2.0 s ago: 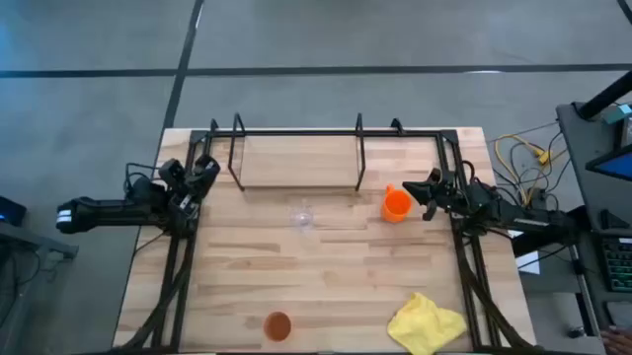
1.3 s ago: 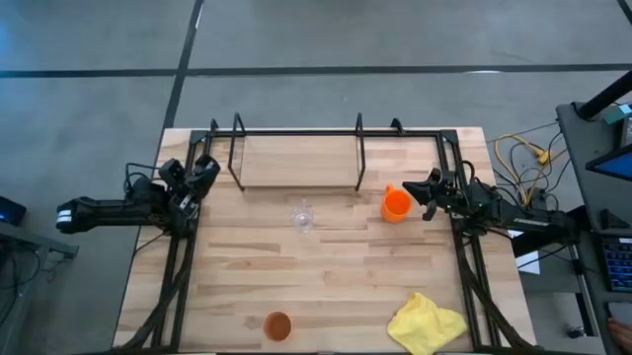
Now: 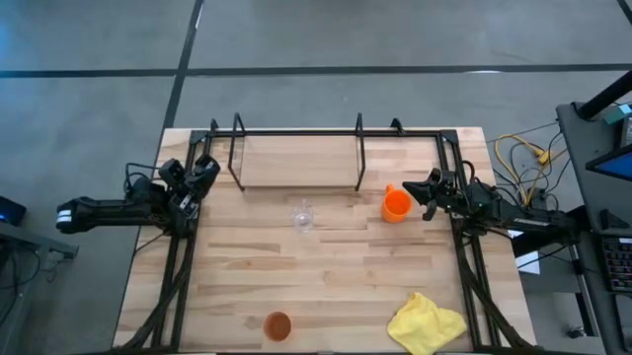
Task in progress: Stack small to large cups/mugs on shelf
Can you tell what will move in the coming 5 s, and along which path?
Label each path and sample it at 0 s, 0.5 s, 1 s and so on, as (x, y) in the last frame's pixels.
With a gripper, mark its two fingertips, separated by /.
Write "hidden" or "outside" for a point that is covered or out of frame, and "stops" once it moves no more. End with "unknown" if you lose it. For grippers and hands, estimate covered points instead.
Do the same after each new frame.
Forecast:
robot's left gripper: (223, 171)/(223, 171) (223, 171)/(223, 171) (220, 171)/(220, 171) (231, 170)/(231, 170) (211, 157)/(211, 157) (229, 170)/(229, 170) (229, 166)/(229, 166) (239, 163)/(239, 163) (275, 190)/(275, 190) (296, 192)/(296, 192) (290, 193)/(291, 196)
robot's right gripper: (402, 184)/(402, 184) (405, 178)/(405, 178) (420, 169)/(420, 169) (407, 148)/(407, 148) (392, 136)/(392, 136) (382, 136)/(382, 136) (374, 149)/(374, 149) (362, 156)/(362, 156) (370, 156)/(370, 156) (382, 159)/(382, 159) (394, 159)/(394, 159)

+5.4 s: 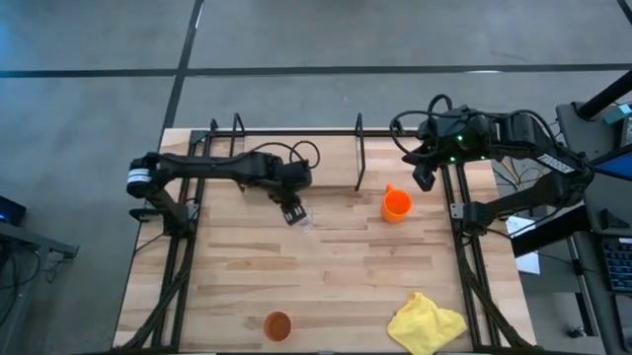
clear plastic cup: (302, 217) (302, 217) (302, 217) (298, 212) (283, 184) (263, 152) (261, 159) (262, 163) stops
robot's left gripper: (295, 200)/(297, 205) (296, 207)/(298, 211) (298, 208)/(299, 210) (294, 203)/(294, 203) (276, 169)/(276, 169) (254, 142)/(254, 142) (253, 148)/(253, 148) (254, 149)/(254, 149) (256, 144)/(258, 146) (255, 121)/(258, 123) (245, 114)/(247, 116)
robot's right gripper: (403, 160)/(403, 160) (403, 160)/(403, 160) (403, 160)/(403, 160) (403, 160)/(403, 160) (403, 160)/(403, 160) (403, 160)/(403, 160) (402, 163)/(402, 163) (402, 164)/(402, 164) (402, 168)/(402, 168) (402, 180)/(403, 180) (393, 188)/(393, 188)

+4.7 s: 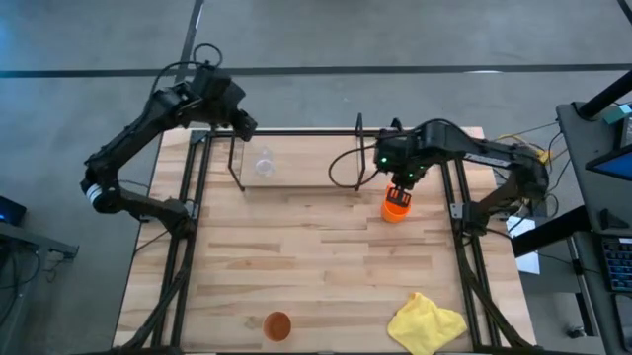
robot's left gripper: (249, 116)/(252, 118) (243, 113)/(246, 116) (251, 113)/(254, 115) (254, 104)/(256, 107) (224, 93)/(227, 96) (218, 93)/(221, 96) (243, 103)/(245, 106) (254, 129)/(255, 133) (265, 125)/(265, 128) (276, 96)/(277, 99) (268, 94)/(269, 98)

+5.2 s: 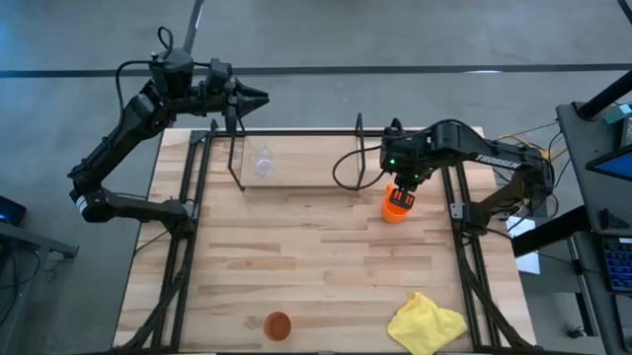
robot's right gripper: (398, 184)/(398, 183) (395, 182)/(395, 182) (394, 182)/(394, 182) (395, 186)/(396, 181) (392, 189)/(396, 180) (386, 188)/(390, 180) (385, 198)/(390, 191) (402, 202)/(407, 195) (410, 211)/(415, 204) (408, 205)/(415, 200) (401, 204)/(408, 201)

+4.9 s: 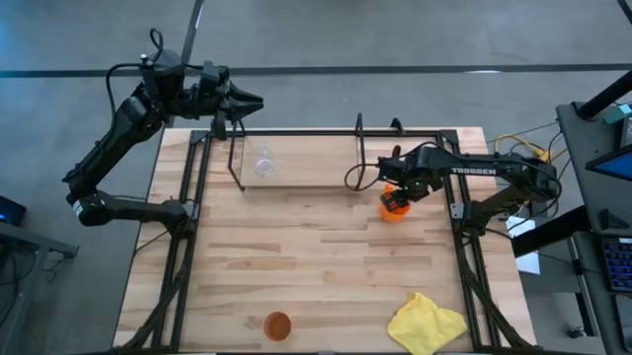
orange mug: (394, 204) (393, 205) (380, 201) (337, 172) (306, 154) (296, 155) (296, 158) (297, 156) (298, 156) (299, 162) (301, 165)
robot's left gripper: (261, 99)/(261, 103) (261, 99)/(261, 103) (261, 100)/(261, 103) (261, 100)/(261, 103) (252, 105)/(253, 108) (236, 123)/(237, 126) (253, 132)/(255, 135) (269, 136)/(271, 139) (277, 141)/(278, 144) stops
robot's right gripper: (401, 204)/(409, 200) (406, 205)/(409, 204) (393, 198)/(393, 198) (349, 162)/(349, 162) (324, 144)/(324, 144) (312, 147)/(312, 147) (309, 150)/(309, 150) (310, 148)/(310, 148) (311, 149)/(311, 149) (311, 154)/(311, 154) (314, 157)/(314, 157)

